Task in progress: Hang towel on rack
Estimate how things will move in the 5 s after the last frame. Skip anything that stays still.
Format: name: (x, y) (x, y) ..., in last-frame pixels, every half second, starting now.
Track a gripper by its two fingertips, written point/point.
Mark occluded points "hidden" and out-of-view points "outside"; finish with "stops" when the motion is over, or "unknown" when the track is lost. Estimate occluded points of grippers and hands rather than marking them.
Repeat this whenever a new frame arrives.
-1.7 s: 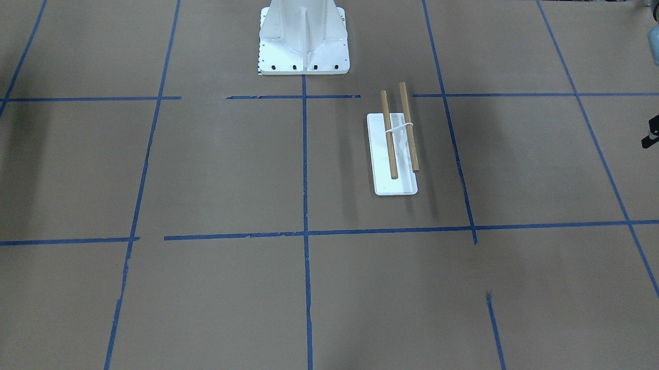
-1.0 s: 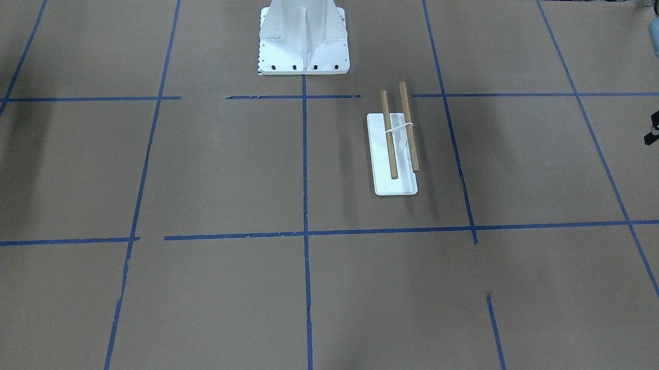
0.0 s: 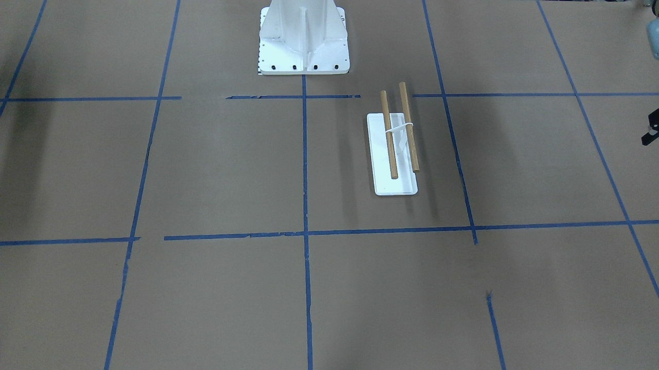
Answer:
robot's left gripper: outside/(644, 144) outside/(643, 141) outside/(642, 139) outside/(636, 136) outside/(634, 134) outside/(634, 134) outside/(634, 134) outside/(634, 134) outside/(631, 131) (630, 149)/(593, 129) (545, 161)/(515, 143)

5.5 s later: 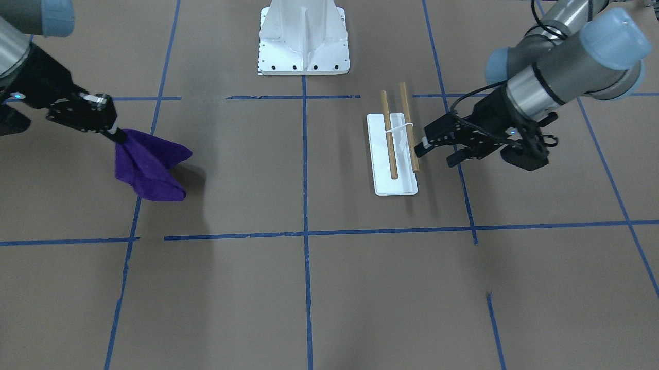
purple towel: (150, 164) (200, 150) (250, 135) (281, 127) (282, 129) (283, 131) (283, 140) (293, 146) (323, 146) (353, 146) (382, 145)
robot's left gripper: (445, 164)/(415, 154) (368, 157)/(336, 154) (314, 157)/(277, 160) (299, 149)/(260, 153) (295, 136)/(260, 139) (285, 130)/(259, 131) (274, 134)/(273, 134) (276, 134)/(275, 134) (310, 116)/(309, 116) (366, 107)/(365, 107) (449, 137)/(448, 136)
robot's right gripper: (113, 140)/(112, 140) (219, 110)/(218, 111) (268, 90)/(267, 90) (280, 86)/(280, 86) (280, 87)/(279, 87) (280, 87)/(279, 87) (276, 90)/(275, 90) (277, 82)/(259, 87) (241, 57)/(202, 70) (204, 69)/(166, 78) (178, 86)/(139, 92)

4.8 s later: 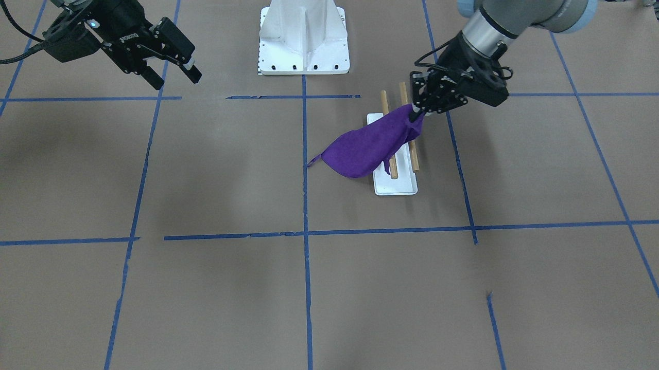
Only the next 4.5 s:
purple towel: (369, 146) (397, 144) (406, 144) (398, 146) (392, 148) stops
robot's left gripper: (408, 121)/(407, 121) (470, 150)/(469, 150) (479, 160)/(478, 159) (510, 168)/(485, 159) (598, 176)/(558, 163) outside/(642, 152) outside/(656, 134) outside/(653, 127) outside/(658, 135) outside
robot's right gripper: (193, 76)/(155, 84) (165, 92)/(126, 98) (158, 96)/(118, 101) (117, 108)/(75, 113) (7, 140)/outside outside outside outside outside outside

